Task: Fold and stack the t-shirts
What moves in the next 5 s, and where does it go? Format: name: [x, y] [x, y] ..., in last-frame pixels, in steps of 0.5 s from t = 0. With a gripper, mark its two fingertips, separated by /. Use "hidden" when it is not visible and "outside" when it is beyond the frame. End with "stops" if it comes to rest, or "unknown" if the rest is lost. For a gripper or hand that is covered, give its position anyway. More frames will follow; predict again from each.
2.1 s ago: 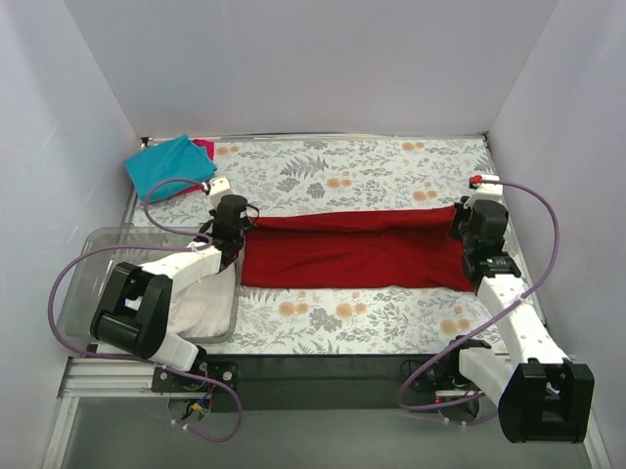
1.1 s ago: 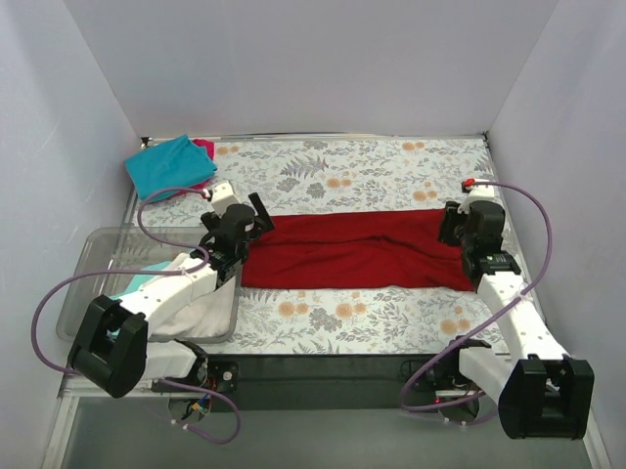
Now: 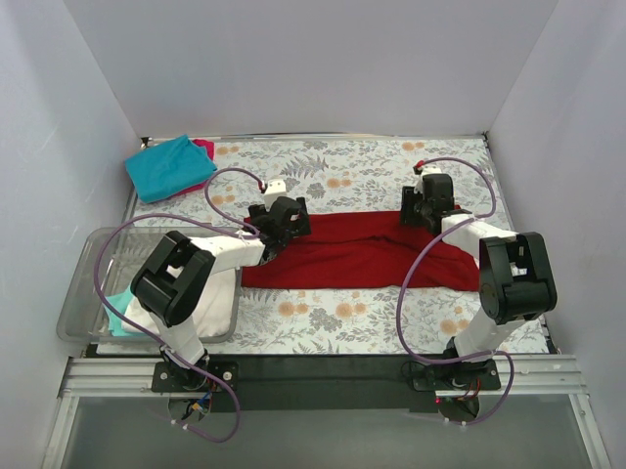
dark red t-shirt: [358, 250] [358, 250] [358, 250] [358, 250] [358, 250] [358, 250] [358, 250] [358, 250] [358, 250] [358, 245] [357, 236]
robot's left gripper: [282, 232]/[302, 212] [280, 235]/[300, 216] [277, 237]/[298, 218] [277, 238]/[297, 219] [278, 237]/[298, 218] [278, 238]/[299, 218] [277, 240]/[298, 220] [276, 238]/[297, 218] [277, 239]/[298, 219] [282, 243]/[303, 225] [299, 270]/[320, 251]
robot's right gripper: [402, 215]/[413, 215] [403, 215]/[406, 215] [399, 222]/[399, 222] [401, 249]/[401, 249] [396, 261]/[402, 261] [409, 240]/[418, 241] [419, 242]/[427, 242] [415, 260]/[423, 260] [417, 260]/[427, 261] [421, 250]/[429, 251] [414, 209]/[420, 209]

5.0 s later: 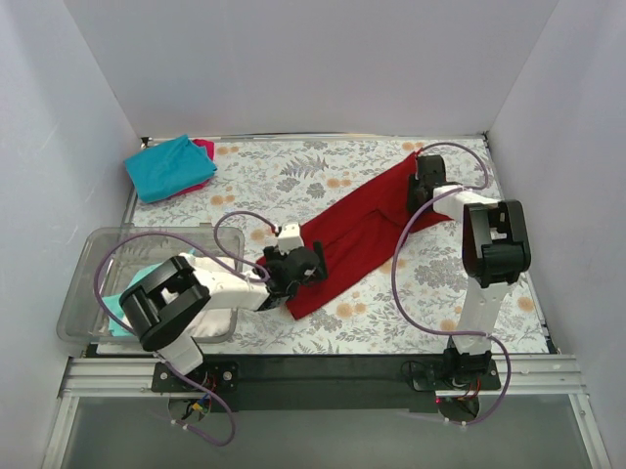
dark red t-shirt: [357, 236] [371, 243] [377, 246] [377, 246] [376, 239] [372, 240] [370, 244] stops
robot's left gripper: [302, 274]/[322, 254] [335, 316]/[358, 299] [323, 304]/[349, 291] [322, 308]/[350, 296] [337, 311]/[364, 298] [355, 320]/[380, 308] [346, 321]/[373, 309] [330, 298]/[355, 284] [316, 318]/[341, 303] [320, 334]/[345, 318] [324, 346]/[348, 331]
robot's right gripper: [413, 207]/[420, 207] [405, 187]/[414, 186] [385, 213]/[397, 211] [392, 240]/[404, 239] [381, 213]/[391, 212] [364, 204]/[374, 203] [373, 218]/[383, 216] [384, 228]/[397, 227] [400, 254]/[415, 254] [392, 291]/[405, 292] [398, 318]/[412, 319]

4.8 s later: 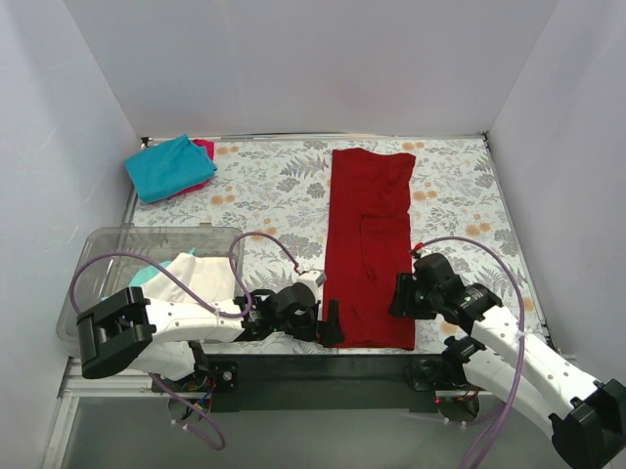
dark red t-shirt: [370, 249] [370, 249] [370, 249] [370, 249] [370, 249] [369, 247] [368, 235] [370, 224] [371, 217] [372, 210] [372, 207]
robot's left gripper: [322, 343]/[347, 328] [327, 346]/[345, 335] [333, 345]/[346, 337] [330, 343]/[341, 335] [329, 340]/[333, 337] [333, 337]/[333, 337] [331, 307]/[331, 307] [349, 269]/[349, 269] [349, 234]/[349, 234] [340, 214]/[340, 214] [341, 204]/[345, 200]
robot's right gripper: [392, 310]/[405, 311] [401, 326]/[416, 328] [401, 337]/[415, 338] [397, 348]/[412, 348] [401, 347]/[408, 347] [404, 339]/[404, 339] [397, 300]/[397, 300] [397, 271]/[397, 271] [396, 237]/[396, 237] [396, 219]/[396, 219] [396, 208]/[401, 208]

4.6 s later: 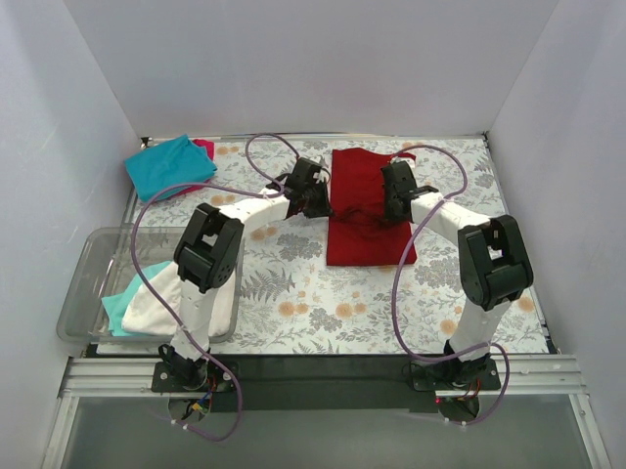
dark red t-shirt: [372, 208] [372, 206] [372, 205] [372, 205] [373, 208] [367, 219] [360, 230] [352, 243] [345, 251] stops
robot's left gripper: [338, 212]/[338, 212] [336, 204]/[348, 191] [345, 213]/[363, 198] [360, 247]/[376, 234] [363, 254]/[378, 242] [360, 273]/[375, 262] [357, 282]/[371, 269] [327, 302]/[345, 288] [301, 313]/[319, 297] [296, 319]/[311, 301] [306, 314]/[317, 301]
robot's right gripper: [396, 215]/[396, 215] [392, 204]/[408, 204] [387, 196]/[407, 197] [371, 208]/[389, 208] [361, 226]/[378, 225] [363, 224]/[381, 223] [365, 208]/[383, 207] [386, 240]/[406, 240] [376, 280]/[396, 279] [374, 305]/[393, 305] [376, 311]/[389, 311]

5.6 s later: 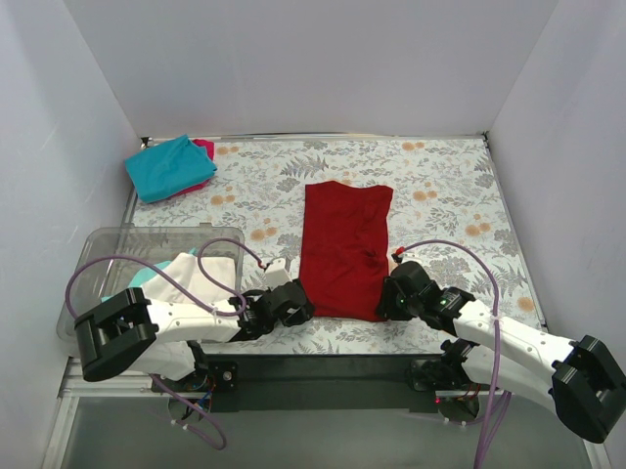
dark red t-shirt: [345, 251] [345, 251] [345, 251] [345, 251] [346, 237] [346, 244] [345, 265] [344, 258] [343, 247] [345, 243] [348, 234]
robot's left gripper: [309, 309]/[314, 303] [300, 312]/[307, 302] [300, 307]/[300, 307] [307, 308]/[307, 308] [318, 271]/[318, 271] [321, 265]/[321, 265] [317, 309]/[317, 309] [318, 295]/[318, 295] [317, 248]/[317, 248] [318, 226]/[318, 226] [318, 206]/[318, 206]
robot's right gripper: [379, 311]/[385, 311] [378, 310]/[384, 310] [379, 312]/[381, 312] [381, 312]/[381, 312] [378, 274]/[378, 274] [378, 263]/[378, 263] [380, 306]/[380, 306] [386, 289]/[386, 289] [386, 256]/[386, 256] [390, 232]/[390, 232] [386, 206]/[386, 206]

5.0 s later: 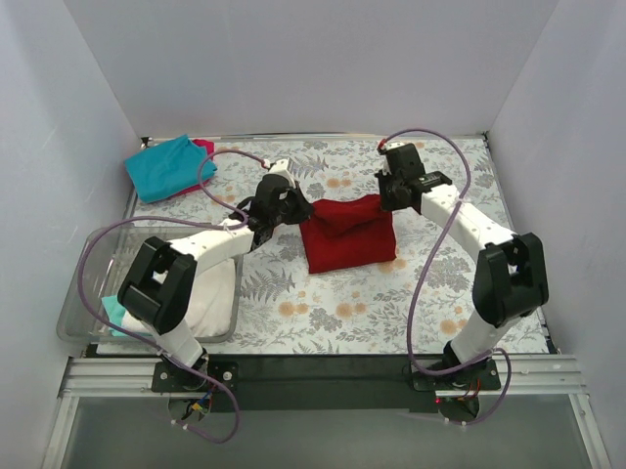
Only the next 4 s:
dark red t-shirt: [348, 234] [343, 227] [343, 227] [343, 227] [343, 227] [341, 227] [340, 227] [340, 228] [302, 195]
robot's left gripper: [317, 207]/[317, 207] [304, 208]/[311, 197] [291, 221]/[304, 197] [300, 249]/[311, 224] [310, 243]/[318, 217] [319, 237]/[326, 212] [329, 233]/[335, 210] [331, 226]/[332, 224] [297, 194]/[298, 192]
robot's right gripper: [386, 205]/[386, 205] [368, 189]/[378, 187] [369, 177]/[396, 174] [367, 215]/[392, 212] [362, 222]/[385, 219] [353, 228]/[374, 223] [345, 231]/[365, 226] [347, 240]/[369, 235] [354, 241]/[378, 235]

